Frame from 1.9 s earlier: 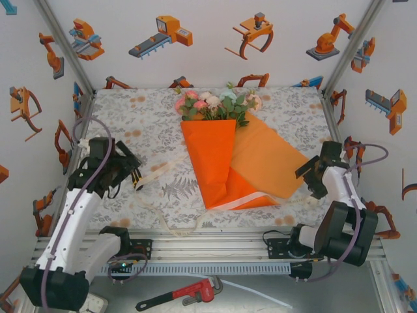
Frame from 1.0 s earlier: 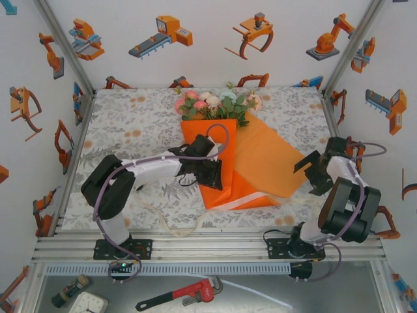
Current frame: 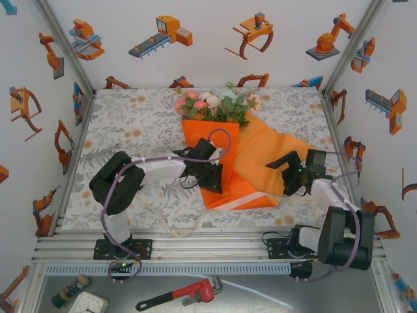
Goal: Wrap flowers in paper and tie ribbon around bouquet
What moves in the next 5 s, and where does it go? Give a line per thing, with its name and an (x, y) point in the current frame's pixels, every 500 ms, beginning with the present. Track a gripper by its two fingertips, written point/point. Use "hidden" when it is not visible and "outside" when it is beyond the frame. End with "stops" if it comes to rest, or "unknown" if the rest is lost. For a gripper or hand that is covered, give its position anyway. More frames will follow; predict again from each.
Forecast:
orange wrapping paper: (240, 163) (235, 161) (228, 157) (223, 155) (220, 155) (217, 155) (214, 156) (211, 156) stops
robot's left gripper: (218, 180)/(224, 181) (219, 180)/(225, 182) (219, 180)/(228, 182) (220, 178)/(230, 180) (220, 177)/(230, 179) (192, 163)/(206, 162) (180, 152)/(188, 144) (179, 152)/(188, 143) (186, 153)/(186, 153) (182, 155)/(182, 155) (183, 154)/(183, 154)
robot's right gripper: (277, 163)/(284, 181) (272, 162)/(276, 169) (247, 155)/(250, 158) (238, 152)/(238, 152) (223, 154)/(223, 154) (223, 157)/(223, 157) (204, 158)/(204, 158) (199, 166)/(199, 166) (196, 167)/(201, 167) (205, 178)/(215, 174) (204, 175)/(204, 175)

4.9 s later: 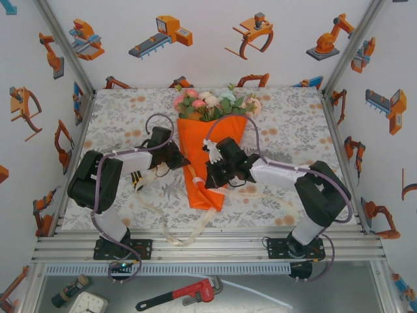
cream ribbon: (201, 204) (200, 204) (200, 204) (199, 203) (200, 199) (206, 199) stops
robot's left gripper: (183, 154)/(183, 154) (182, 153)/(182, 153) (183, 153)/(183, 153) (184, 152)/(184, 152) (183, 152)/(183, 152) (184, 151)/(184, 151) (184, 151)/(184, 151) (185, 151)/(185, 151) (174, 151)/(182, 146) (167, 162)/(184, 154) (186, 159)/(188, 158)
robot's right gripper: (204, 177)/(204, 177) (215, 179)/(219, 177) (202, 184)/(209, 175) (201, 182)/(201, 182) (250, 164)/(250, 164) (298, 150)/(298, 150) (287, 164)/(305, 174) (226, 156)/(241, 163) (223, 157)/(225, 158) stops

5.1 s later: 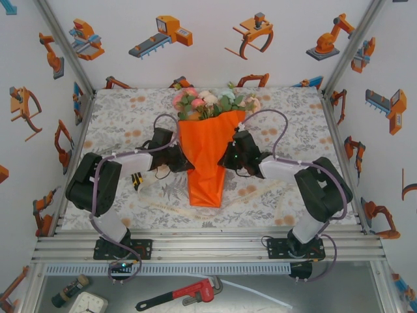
orange wrapping paper: (209, 155) (219, 166) (223, 174) (222, 173) (221, 171) (220, 168) stops
bunch of artificial flowers: (213, 122) (219, 130) (222, 135) (222, 134) (222, 133) (221, 131) (221, 129) stops
cream ribbon: (207, 198) (207, 198) (207, 198) (208, 198) (208, 197) (208, 196) (201, 187) stops
robot's left gripper: (189, 158)/(189, 158) (201, 168)/(201, 168) (190, 172)/(202, 168) (151, 160)/(166, 160) (142, 174)/(154, 176) (142, 162)/(142, 162) (107, 134)/(107, 134) (103, 139)/(112, 126) (176, 157)/(193, 151) (192, 164)/(197, 163) (196, 162)/(199, 161)
robot's right gripper: (223, 154)/(224, 155) (234, 164)/(235, 164) (241, 175)/(243, 176) (239, 171)/(241, 172) (238, 170)/(240, 171) (239, 168)/(240, 169) (242, 166)/(243, 166) (239, 166)/(240, 166) (233, 167)/(236, 168) (236, 167)/(244, 170) (288, 165)/(296, 175)

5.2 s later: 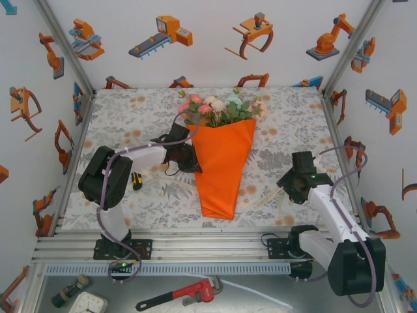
cream ribbon: (201, 188) (201, 188) (210, 183) (219, 171) (224, 162) (215, 164) (205, 166) stops
robot's left gripper: (197, 162)/(199, 161) (197, 162)/(199, 161) (198, 162)/(200, 162) (200, 162)/(201, 162) (200, 162)/(201, 162) (201, 163)/(202, 163) (198, 164)/(204, 162) (187, 163)/(197, 159) (144, 173)/(156, 166) (154, 181)/(159, 178) (163, 172)/(163, 172)
robot's right gripper: (290, 181)/(299, 190) (292, 190)/(293, 191) (300, 142)/(300, 142) (296, 80)/(296, 80) (311, 35)/(311, 35) (257, 75)/(257, 75) (187, 107)/(202, 113) (236, 104)/(253, 110) (230, 130)/(245, 132) (231, 135)/(248, 136) (235, 147)/(252, 138)

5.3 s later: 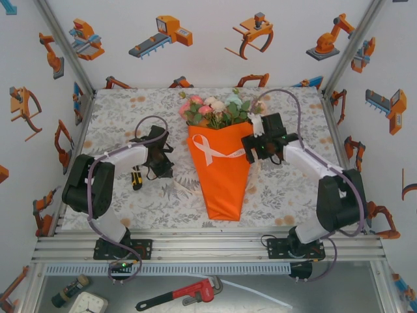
cream ribbon: (203, 166) (203, 166) (202, 162) (200, 160) (200, 160) (200, 160) (196, 161) (191, 162) (188, 160) (188, 160) (194, 159)
robot's left gripper: (164, 167)/(164, 167) (165, 164)/(165, 164) (166, 152)/(166, 152) (165, 150)/(169, 147) (172, 123)/(183, 120) (193, 132)/(200, 133) (172, 134)/(172, 134) (157, 141)/(165, 137) (93, 149)/(101, 142) (110, 154)/(110, 154) (127, 122)/(127, 122)
robot's right gripper: (247, 149)/(263, 144) (255, 153)/(265, 154) (259, 142)/(259, 142) (254, 137)/(261, 138) (240, 136)/(249, 136) (224, 148)/(233, 149) (225, 154)/(234, 155) (222, 153)/(231, 155) (221, 142)/(230, 144) (222, 145)/(231, 147) (227, 142)/(237, 143)

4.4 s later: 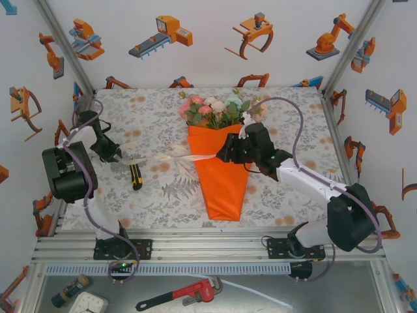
cream ribbon: (188, 160) (192, 159) (204, 159) (216, 159) (220, 158) (220, 160) (219, 160) (218, 161) stops
robot's left gripper: (108, 155)/(112, 151) (120, 122)/(120, 122) (194, 100)/(194, 100) (237, 113)/(247, 117) (233, 135)/(239, 147) (240, 148)/(242, 154) (243, 148)/(243, 148) (241, 143)/(241, 143) (240, 139)/(240, 139) (240, 137)/(240, 137) (229, 130)/(236, 133)
robot's right gripper: (222, 145)/(231, 146) (225, 142)/(235, 143) (246, 140)/(256, 143) (270, 141)/(282, 147) (273, 147)/(283, 153) (272, 145)/(281, 152) (259, 151)/(269, 153) (241, 162)/(251, 155) (240, 155)/(249, 147) (237, 149)/(243, 144) (237, 154)/(237, 154)

